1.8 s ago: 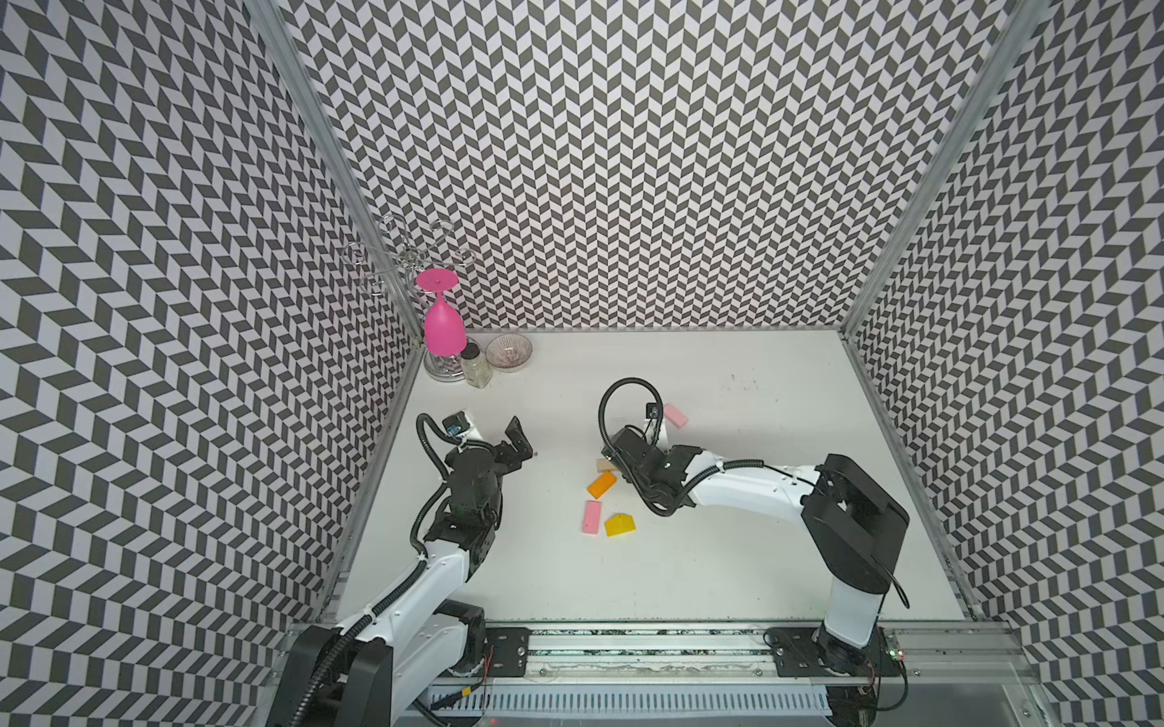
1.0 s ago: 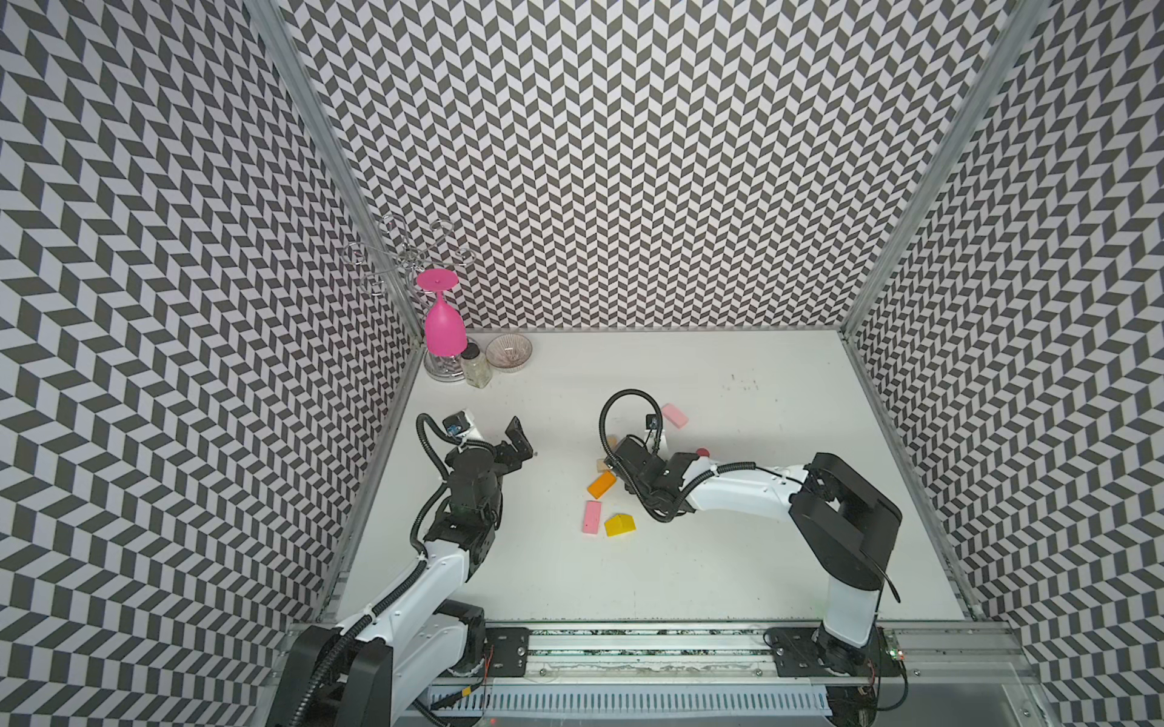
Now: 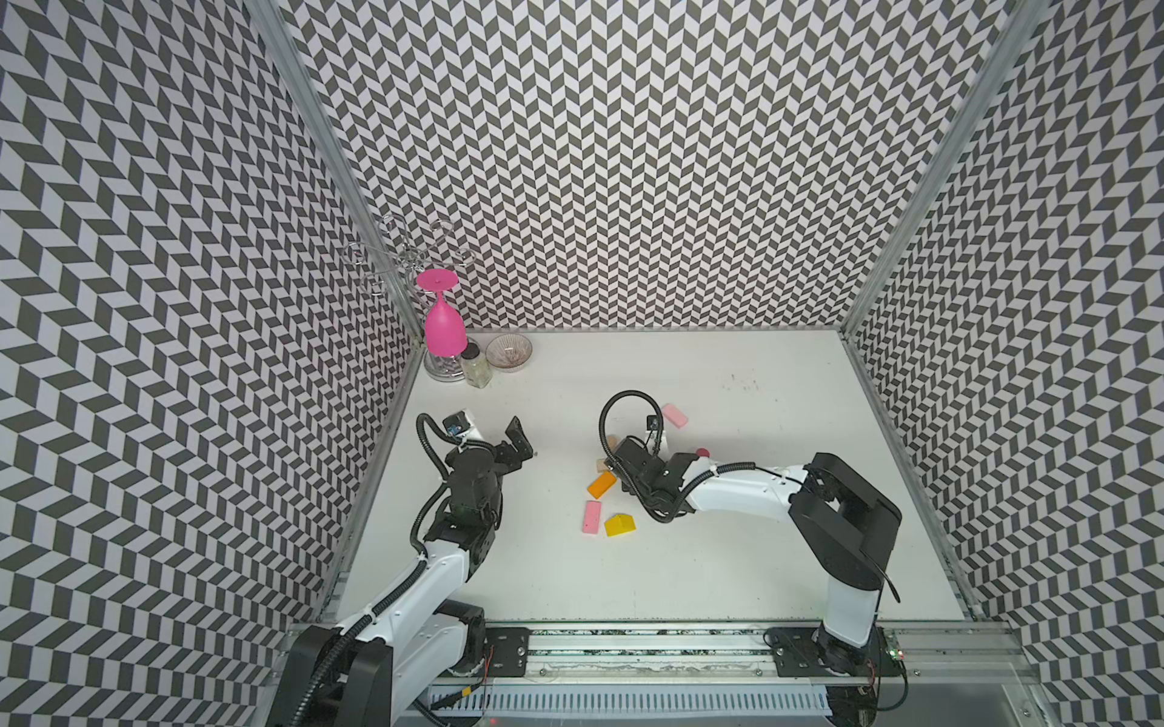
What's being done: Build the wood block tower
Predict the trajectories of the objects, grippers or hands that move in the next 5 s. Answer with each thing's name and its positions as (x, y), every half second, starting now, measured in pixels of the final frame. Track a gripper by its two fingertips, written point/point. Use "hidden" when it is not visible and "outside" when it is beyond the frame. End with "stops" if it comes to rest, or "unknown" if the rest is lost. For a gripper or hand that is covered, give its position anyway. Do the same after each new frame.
right gripper: (613, 474)/(613, 454) (613, 474)/(613, 454) (613, 474)/(613, 454) (613, 474)/(613, 454) (613, 474)/(613, 454) (613, 474)/(613, 454) (613, 474)/(613, 454) (613, 474)/(613, 454) (604, 472)/(602, 448) (589, 467)/(586, 440) (578, 471)/(577, 443)

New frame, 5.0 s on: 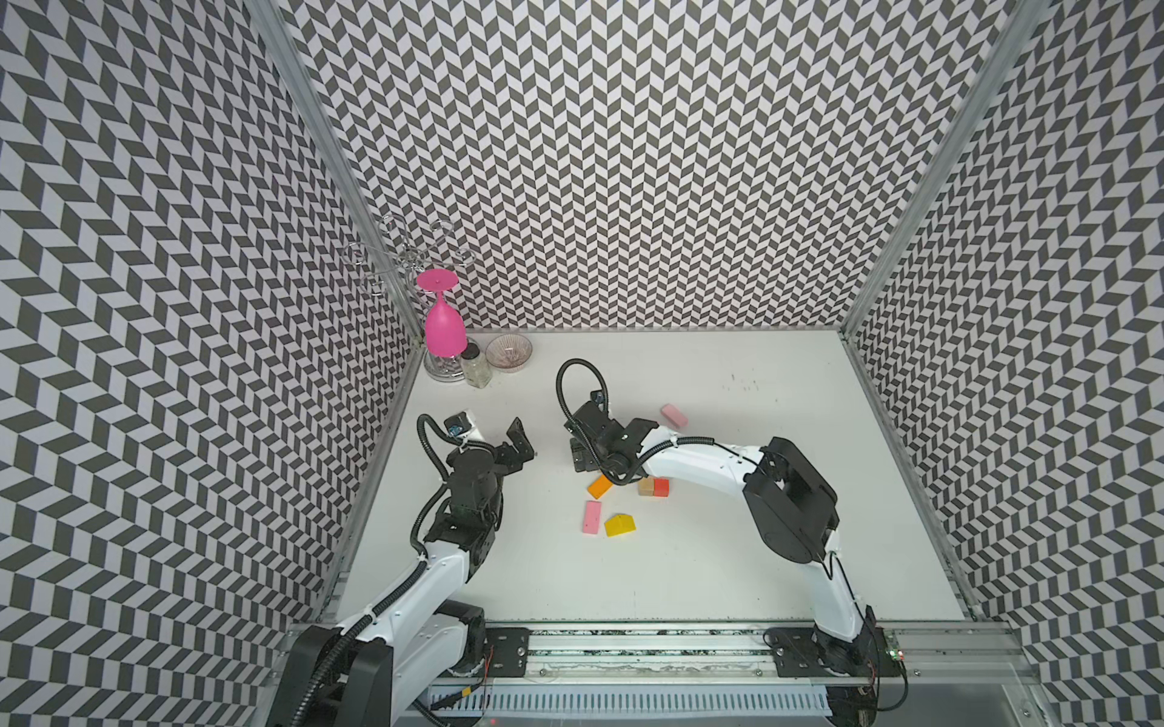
right gripper: (578, 471)/(577, 443) (582, 469)/(580, 445) (582, 470)/(580, 447) (581, 472)/(580, 449) (583, 473)/(582, 452) (580, 473)/(578, 453) (592, 484)/(590, 464) (614, 504)/(611, 484) (637, 523)/(633, 503) (639, 517)/(636, 497) (640, 509)/(637, 489)

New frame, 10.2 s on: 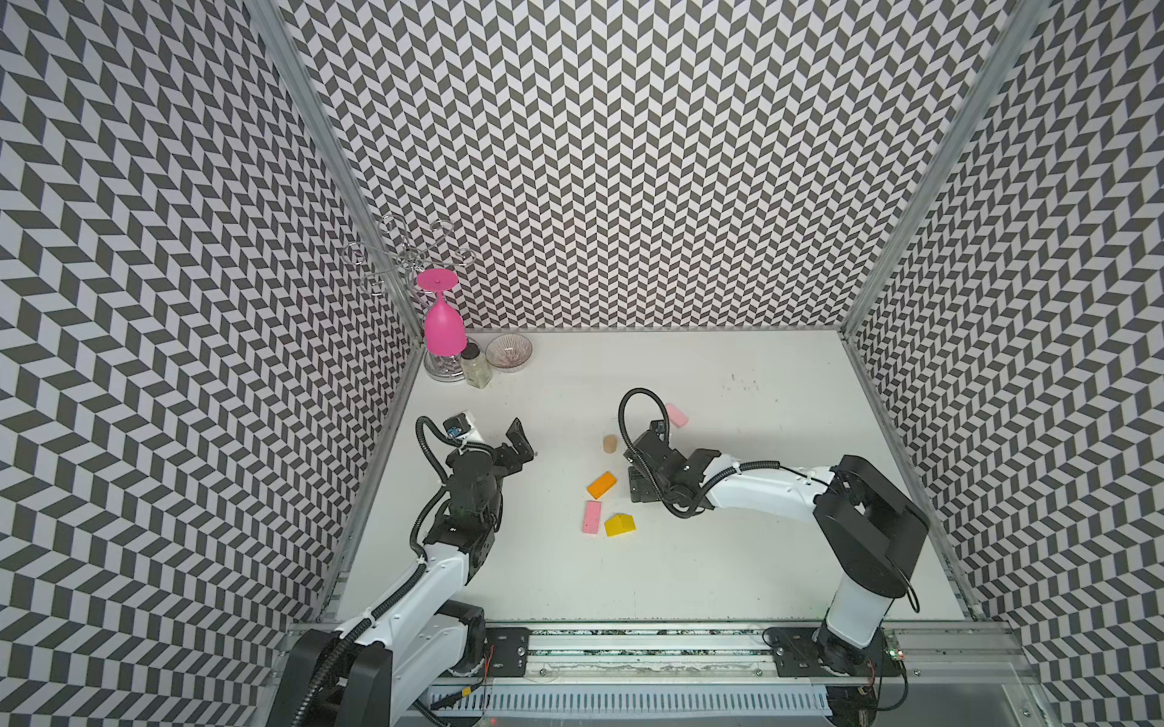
left gripper: (516, 418)/(535, 453) (516, 418)/(535, 453) (516, 418)/(535, 453) (516, 418)/(535, 453) (537, 425)/(545, 466) (623, 496)/(610, 537) (633, 504)/(621, 543) (638, 508)/(625, 545) (647, 506)/(635, 542) (649, 501)/(640, 535) (644, 493)/(638, 526)
right gripper: (635, 502)/(633, 476) (631, 492)/(629, 466) (630, 485)/(628, 459) (633, 487)/(631, 460) (643, 457)/(643, 428) (661, 465)/(661, 434) (664, 470)/(664, 439) (675, 471)/(675, 440) (683, 493)/(681, 462) (684, 503)/(683, 473) (682, 503)/(680, 473)

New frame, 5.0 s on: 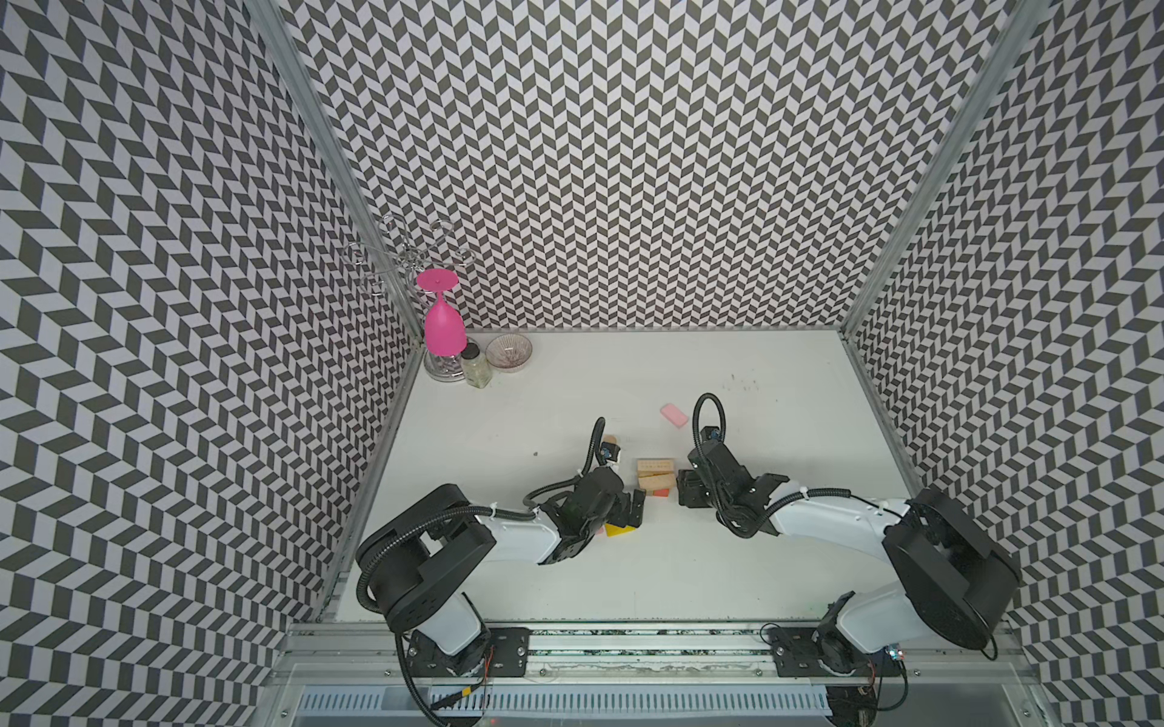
left gripper: (644, 493)/(638, 525) (643, 488)/(638, 522) (642, 484)/(638, 518) (642, 482)/(638, 516) (642, 482)/(638, 516) (642, 481)/(638, 516) (642, 479)/(638, 514) (630, 467)/(627, 505) (578, 425)/(583, 470) (528, 424)/(544, 459) (520, 425)/(536, 458)
right gripper: (682, 503)/(680, 473) (676, 509)/(674, 478) (671, 515)/(668, 484) (668, 519)/(666, 487) (669, 516)/(667, 485) (671, 516)/(669, 485) (669, 514)/(666, 483) (667, 515)/(665, 482) (667, 506)/(663, 474) (672, 448)/(670, 418) (667, 430)/(665, 404)

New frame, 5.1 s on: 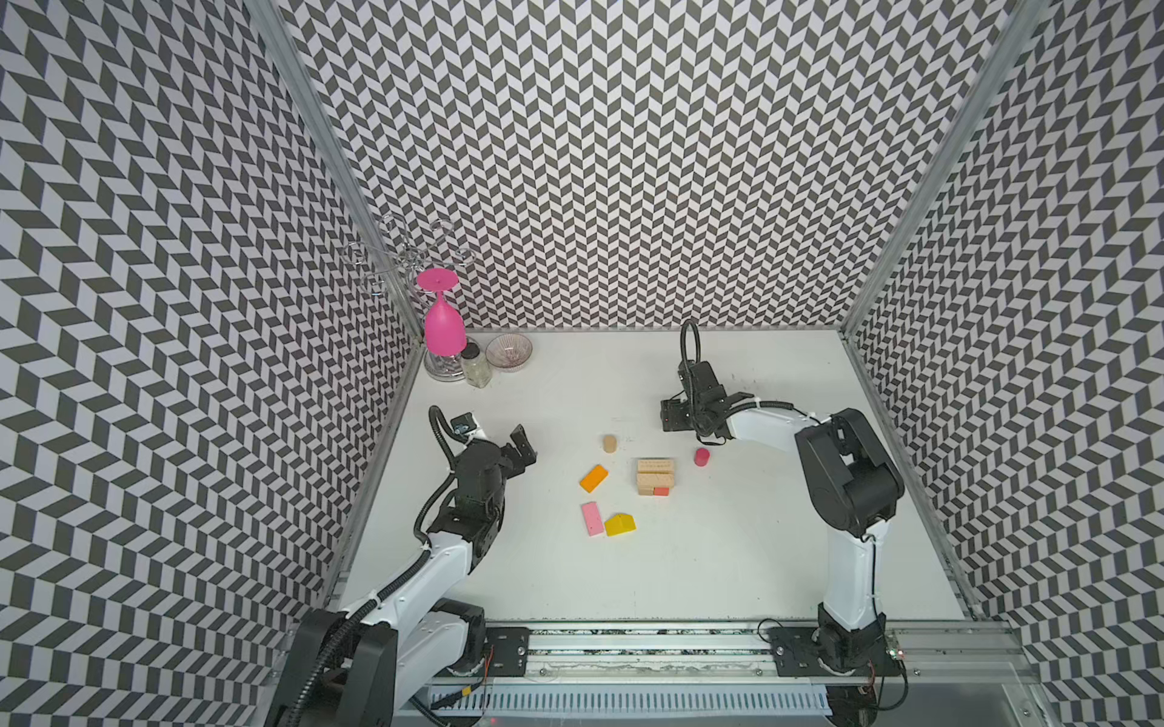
right gripper: (666, 429)/(664, 403) (668, 430)/(666, 405) (671, 427)/(670, 405) (680, 439)/(678, 415) (675, 462)/(673, 436) (664, 489)/(662, 463) (659, 488)/(657, 463) (652, 485)/(650, 459) stops

